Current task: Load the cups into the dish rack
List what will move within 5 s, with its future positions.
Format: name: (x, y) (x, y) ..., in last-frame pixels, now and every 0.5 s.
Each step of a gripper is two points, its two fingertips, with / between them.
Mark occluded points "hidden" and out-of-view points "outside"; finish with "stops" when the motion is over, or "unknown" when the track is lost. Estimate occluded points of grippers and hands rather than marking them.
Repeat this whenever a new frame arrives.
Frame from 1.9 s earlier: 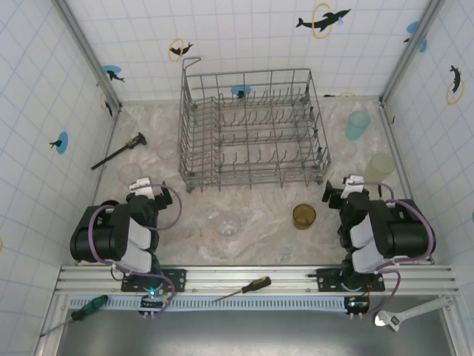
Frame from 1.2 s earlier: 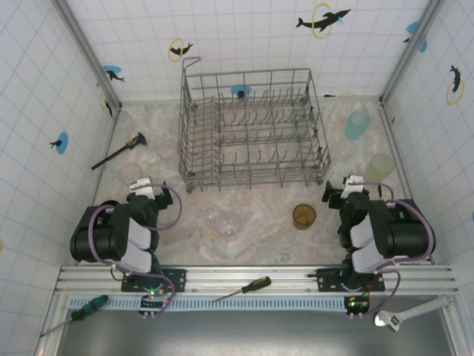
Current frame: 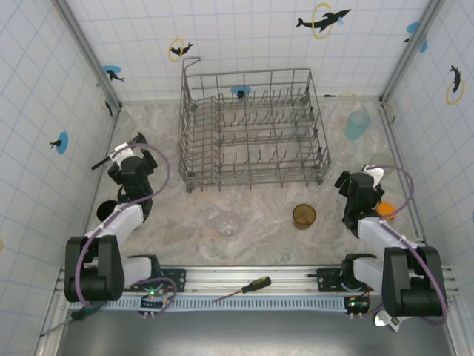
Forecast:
robot's left gripper: (117, 163)/(141, 150) (129, 160)/(152, 145) (161, 150)/(186, 138) (220, 163)/(249, 162) (258, 171)/(287, 176) (275, 187)/(301, 195) (282, 201)/(300, 208) (283, 206)/(299, 212) (295, 204)/(304, 208) (295, 206)/(301, 209) (297, 208)/(298, 208)
robot's right gripper: (347, 172)/(372, 185) (343, 164)/(368, 176) (339, 169)/(364, 180) (336, 172)/(361, 183) (340, 173)/(365, 185) stops

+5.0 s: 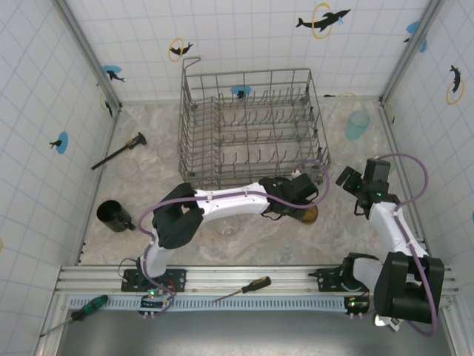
amber cup: (307, 213) (308, 210) (315, 201) (317, 181) (304, 154) (276, 120) (252, 105) (245, 100) (248, 99) (249, 101) (250, 103)
robot's left gripper: (297, 208)/(298, 208) (297, 208)/(298, 208) (305, 196)/(306, 196) (309, 180)/(310, 180) (295, 150)/(296, 150) (267, 116)/(268, 116) (238, 105)/(238, 105) (234, 103)/(235, 103) (238, 103)/(238, 103) (239, 105)/(239, 105) (239, 108)/(239, 108)
robot's right gripper: (342, 174)/(365, 188) (344, 172)/(367, 186) (351, 165)/(374, 181) (356, 151)/(378, 168) (354, 135)/(373, 153) (326, 125)/(344, 139) (293, 123)/(309, 135) (274, 112)/(284, 126) (267, 97)/(270, 114) (261, 89)/(260, 108) (255, 87)/(252, 105)

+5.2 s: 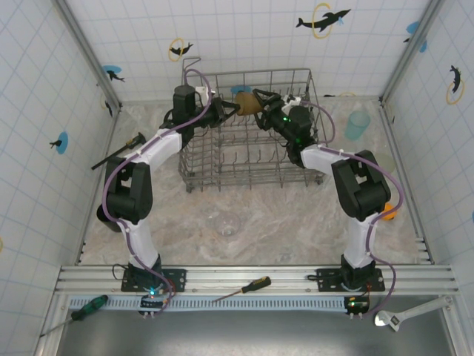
amber cup: (250, 103) (249, 99) (248, 94) (247, 90) (241, 99) (243, 100) (245, 104) (245, 111) (243, 113) stops
robot's left gripper: (239, 108)/(240, 108) (239, 110)/(241, 108) (227, 108)/(238, 99) (206, 101)/(224, 95) (190, 121)/(212, 116) (183, 128)/(206, 123) (183, 135)/(206, 130) stops
robot's right gripper: (255, 90)/(252, 104) (255, 90)/(252, 103) (254, 86)/(255, 98) (250, 75)/(259, 84) (238, 84)/(252, 89) (241, 84)/(256, 87) (241, 91)/(256, 93) (240, 96)/(254, 98) (235, 106)/(249, 106) (227, 110)/(249, 107) (229, 100)/(253, 99)

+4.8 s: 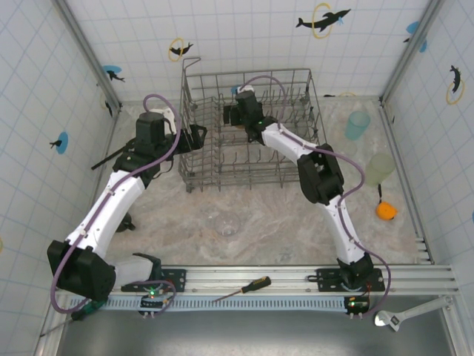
pale green cup: (378, 169) (378, 169) (378, 169) (378, 169) (378, 169) (378, 169) (378, 169) (378, 169) (376, 168) (379, 158) (378, 135)
robot's left gripper: (182, 135)/(205, 130) (178, 136)/(202, 129) (177, 138)/(200, 130) (178, 139)/(200, 129) (178, 138)/(200, 128) (183, 138)/(205, 128) (179, 132)/(202, 124) (170, 128)/(195, 120) (176, 125)/(201, 118) (179, 121)/(203, 114) (185, 118)/(209, 111)
robot's right gripper: (226, 108)/(250, 106) (239, 82)/(265, 82) (278, 96)/(305, 100) (321, 108)/(347, 116) (340, 118)/(366, 128) (356, 125)/(382, 137) (367, 138)/(387, 148) (362, 148)/(376, 155) (365, 155)/(371, 158) (372, 148)/(373, 149) (371, 124)/(372, 125)

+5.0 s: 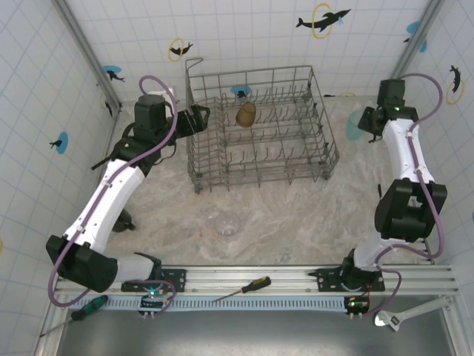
pale green cup: (378, 135) (346, 122) (314, 109) (290, 100) (277, 98) (269, 101) (268, 103) (271, 98) (276, 85) (271, 91) (270, 102)
robot's left gripper: (185, 118)/(209, 111) (191, 117)/(213, 109) (202, 107)/(222, 98) (214, 102)/(230, 90) (233, 99)/(245, 83) (252, 96)/(261, 78) (258, 94)/(263, 82) (261, 89)/(268, 78) (263, 71)/(275, 65) (259, 75)/(274, 73) (260, 87)/(275, 86)
robot's right gripper: (371, 125)/(373, 125) (338, 100)/(340, 100) (305, 101)/(306, 102) (285, 97)/(285, 97) (274, 95)/(274, 96) (269, 98)/(269, 98) (266, 99)/(266, 99) (281, 97)/(283, 100) (302, 105)/(315, 109) (311, 117)/(332, 122) (311, 123)/(331, 128)

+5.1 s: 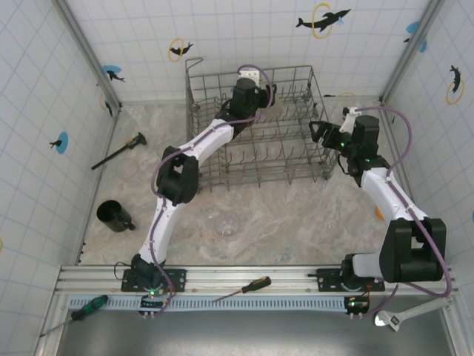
pale green cup: (270, 104) (271, 111) (273, 117) stops
robot's left gripper: (261, 87)/(276, 87) (265, 93)/(280, 94) (273, 98)/(288, 103) (268, 93)/(291, 100) (275, 76)/(301, 82) (253, 89)/(281, 94) (228, 104)/(257, 108) (221, 126)/(248, 128) (202, 134)/(228, 132) (196, 133)/(223, 130) (197, 133)/(224, 129)
robot's right gripper: (311, 123)/(331, 128) (310, 125)/(330, 130) (310, 126)/(330, 132) (310, 126)/(330, 132) (312, 121)/(333, 127) (323, 119)/(346, 128) (340, 126)/(363, 138) (332, 134)/(355, 147) (311, 138)/(334, 150) (303, 140)/(325, 152) (336, 136)/(357, 150)

